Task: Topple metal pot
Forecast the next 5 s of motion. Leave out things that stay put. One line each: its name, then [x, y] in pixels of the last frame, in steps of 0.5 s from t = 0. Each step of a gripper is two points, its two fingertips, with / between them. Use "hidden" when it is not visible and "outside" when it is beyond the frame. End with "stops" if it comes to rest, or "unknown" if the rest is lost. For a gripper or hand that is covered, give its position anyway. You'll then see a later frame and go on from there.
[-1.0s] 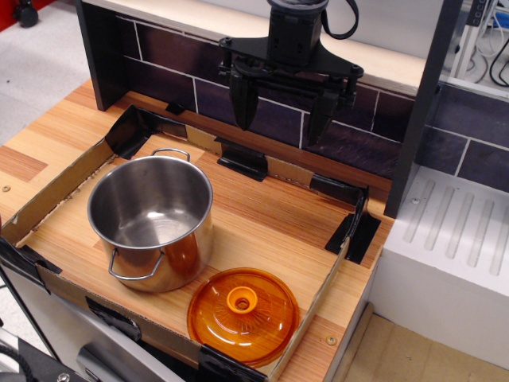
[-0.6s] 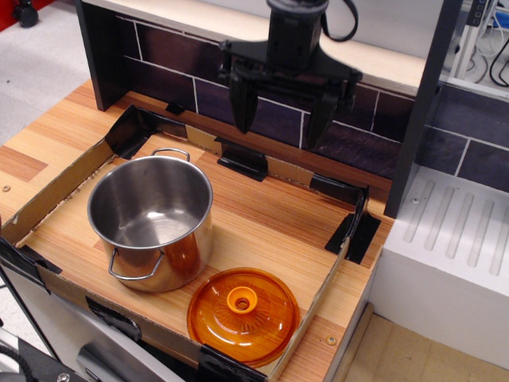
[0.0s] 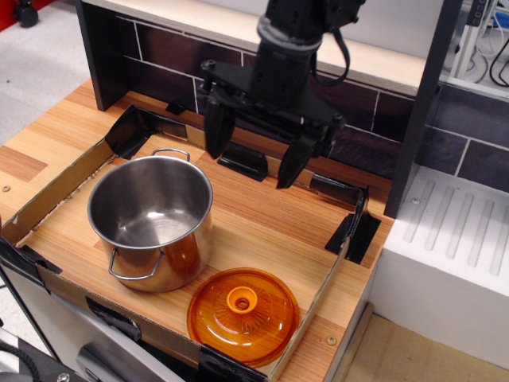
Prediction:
metal pot: [152, 222] [152, 222] [152, 222] [152, 222] [150, 217] [148, 211] [165, 201] [180, 191] [177, 208] [179, 211] [181, 214]
black robot gripper: [214, 158]/[282, 189] [176, 188]/[238, 222] [183, 204]/[225, 228] [190, 220]/[212, 234] [178, 209]/[193, 219] [162, 190]/[173, 197] [164, 168]/[172, 173] [170, 148]/[178, 151] [170, 164]/[177, 167] [162, 151]/[181, 155] [154, 138]/[185, 143]

